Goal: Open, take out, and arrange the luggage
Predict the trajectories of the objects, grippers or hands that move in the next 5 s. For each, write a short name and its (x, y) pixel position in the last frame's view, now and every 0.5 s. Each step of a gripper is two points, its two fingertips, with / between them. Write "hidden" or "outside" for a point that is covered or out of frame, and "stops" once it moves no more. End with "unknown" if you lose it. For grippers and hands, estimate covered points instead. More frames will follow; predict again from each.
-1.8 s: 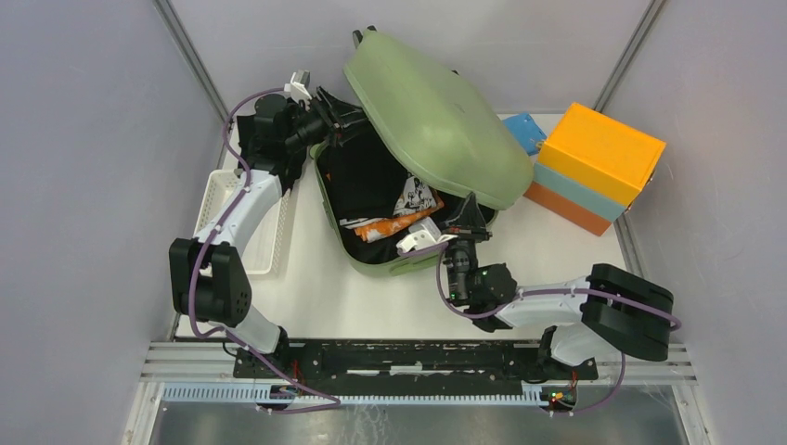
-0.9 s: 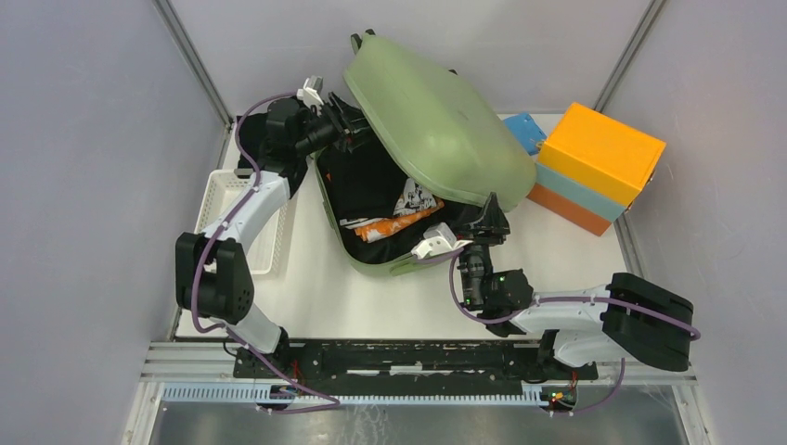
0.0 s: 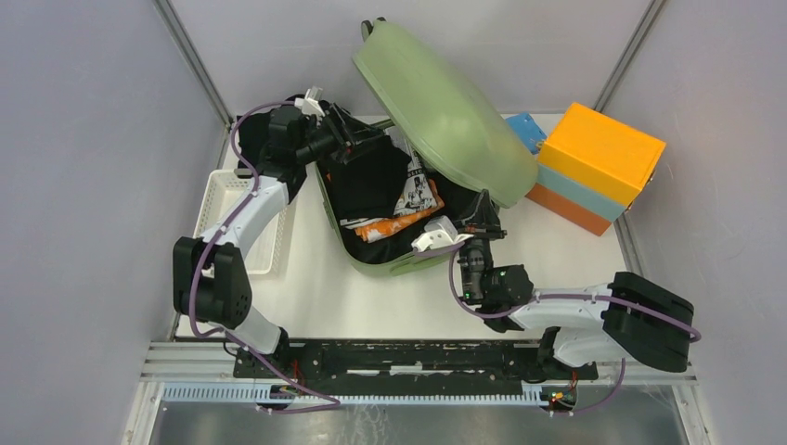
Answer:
folded black cloth: (365, 173) (365, 173) (365, 173) (365, 173) (365, 173) (365, 173) (365, 173) (365, 173) (363, 179) (359, 190) (357, 198)
robot's left gripper: (377, 144)/(384, 133) (387, 144)/(392, 136) (404, 134)/(408, 127) (410, 122)/(413, 115) (411, 122)/(413, 115) (407, 129)/(413, 120) (328, 162)/(346, 148) (313, 189)/(326, 180) (319, 189)/(319, 189) (314, 216)/(314, 216) (317, 224)/(317, 224)
robot's right gripper: (482, 188)/(483, 188) (467, 207)/(506, 191) (447, 202)/(486, 183) (422, 180)/(444, 170) (449, 161)/(469, 154) (472, 151)/(475, 151) (513, 148)/(516, 148) (521, 147)/(524, 147) (525, 145)/(528, 145) (522, 138)/(526, 138) (524, 109)/(527, 109)

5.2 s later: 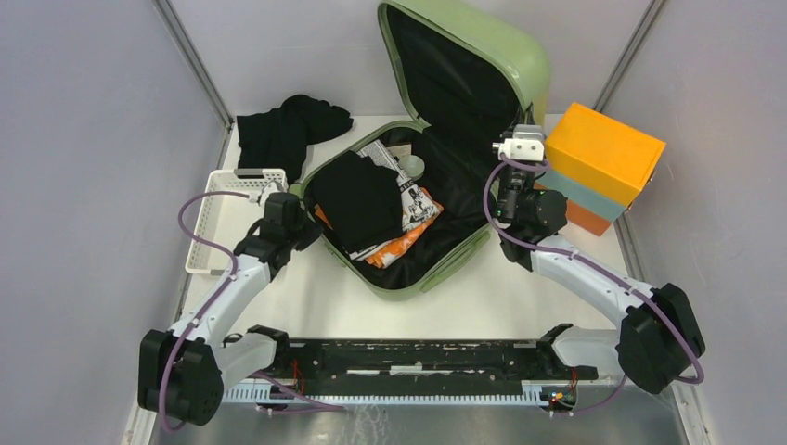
green hard-shell suitcase: (429, 146) (428, 146) (430, 143) (439, 137) (444, 135) (449, 135) stops
folded black cloth: (358, 200) (362, 204) (371, 200) (381, 193) stops
black-and-white newsprint cloth: (385, 200) (389, 203) (395, 198) (403, 192) stops
orange patterned cloth: (387, 227) (390, 230) (396, 225) (401, 218) stops
robot's left gripper: (321, 228)/(321, 228) (329, 235)/(329, 235) (344, 230)/(344, 230) (356, 223)/(356, 223) (354, 226)/(356, 225) (351, 241)/(369, 229) (333, 174)/(357, 155) (328, 150)/(346, 124) (339, 155)/(357, 131) (345, 155)/(361, 134) (355, 157)/(371, 138)
robot's right gripper: (523, 103)/(526, 103) (519, 79)/(522, 79) (521, 72)/(524, 71) (524, 65)/(540, 66) (512, 71)/(551, 70) (503, 84)/(548, 76) (507, 123)/(551, 114) (498, 181)/(537, 170) (495, 190)/(533, 177) (491, 192)/(529, 179) (488, 195)/(524, 181)

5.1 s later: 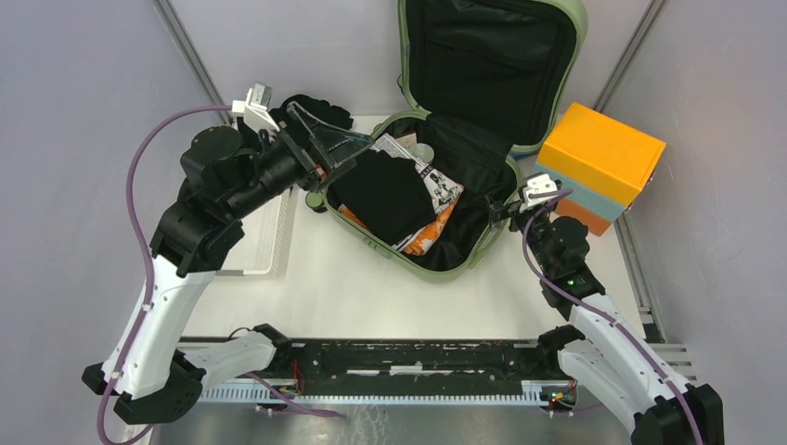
white plastic basket: (240, 221) (240, 221) (240, 221) (239, 221) (239, 221) (239, 221) (239, 221) (239, 221) (240, 221) (250, 224) (269, 230)
robot's left gripper: (356, 159)/(373, 140) (373, 205)/(395, 206) (379, 199)/(405, 210) (395, 197)/(422, 211) (410, 202)/(411, 202) (405, 199)/(414, 203) (395, 200)/(413, 206) (312, 189)/(339, 189) (249, 230)/(251, 228) (293, 259)/(294, 258) (322, 252)/(324, 252)
robot's right gripper: (486, 196)/(523, 181) (458, 203)/(488, 181) (449, 206)/(476, 190) (458, 194)/(486, 182) (456, 197)/(484, 184) (436, 189)/(458, 182) (413, 177)/(434, 175) (400, 185)/(421, 184) stops

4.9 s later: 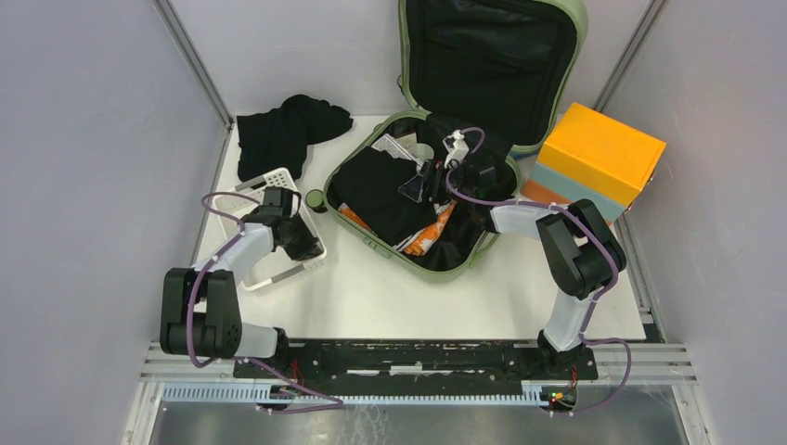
folded black cloth: (384, 194) (385, 194) (395, 189) (400, 186) (399, 186) (398, 186) (399, 183) (400, 180) (403, 175) stops
robot's left gripper: (320, 253)/(321, 252) (306, 234)/(323, 223) (334, 209)/(353, 195) (352, 195)/(367, 182) (359, 185)/(360, 183) (362, 178)/(362, 178) (367, 168)/(367, 168) (368, 172)/(368, 172) (365, 173)/(370, 168) (362, 183)/(376, 167) (372, 171)/(375, 166)
robot's right gripper: (400, 190)/(419, 187) (408, 190)/(410, 190) (423, 177)/(425, 177) (425, 173)/(426, 173) (424, 172)/(427, 173) (432, 166)/(454, 160) (391, 209)/(410, 182) (394, 215)/(414, 192) (406, 202)/(411, 197) stops

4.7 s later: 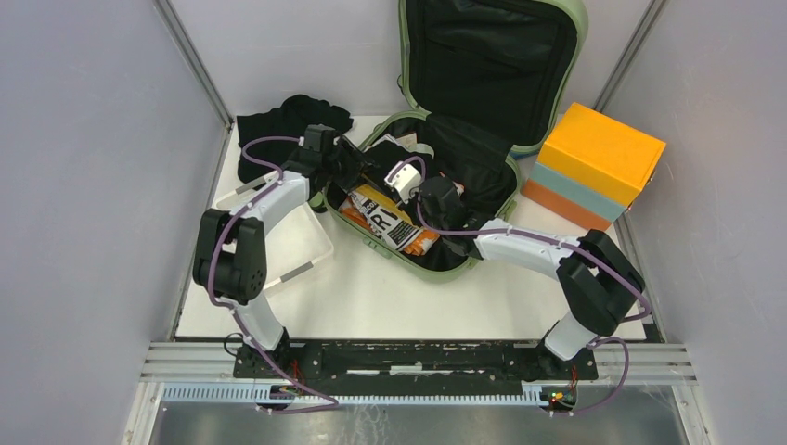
white plastic basket: (274, 231) (274, 231) (274, 231) (274, 232) (264, 231) (253, 229) (257, 224) (258, 215) stops
folded black cloth: (406, 172) (405, 175) (379, 202) (343, 214) (316, 220) (290, 226) (275, 222) (268, 215) stops
robot's left gripper: (366, 179)/(377, 165) (374, 169)/(374, 169) (349, 187)/(349, 187) (305, 206)/(306, 206) (270, 215)/(270, 215) (249, 210)/(249, 210) (247, 202)/(247, 202) (250, 189)/(250, 189) (221, 165)/(243, 164) (265, 203)/(282, 198) (274, 216)/(281, 213)
robot's right gripper: (408, 201)/(412, 197) (405, 205)/(409, 200) (398, 223)/(417, 192) (416, 228)/(437, 202) (415, 227)/(435, 201) (415, 232)/(435, 206) stops

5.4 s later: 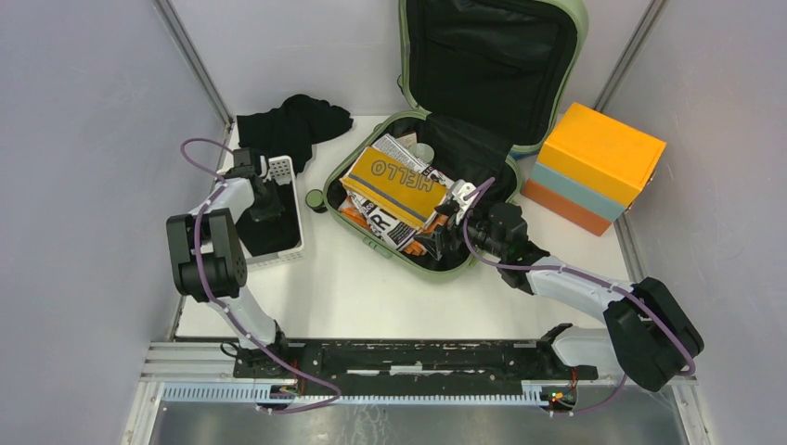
robot's left gripper: (278, 219)/(278, 219) (271, 218)/(279, 215) (266, 187)/(297, 181) (279, 210)/(300, 204) (274, 214)/(294, 208) (275, 216)/(294, 210) (276, 218)/(298, 211) (278, 218)/(301, 211) stops
robot's right gripper: (415, 236)/(434, 209) (414, 237)/(432, 210) (398, 216)/(414, 183) (356, 192)/(367, 160) (366, 200)/(376, 173) (374, 190)/(377, 182) (375, 193)/(383, 179) (381, 192)/(390, 178) (380, 193)/(390, 178) (379, 194)/(388, 181) (379, 191)/(385, 183)

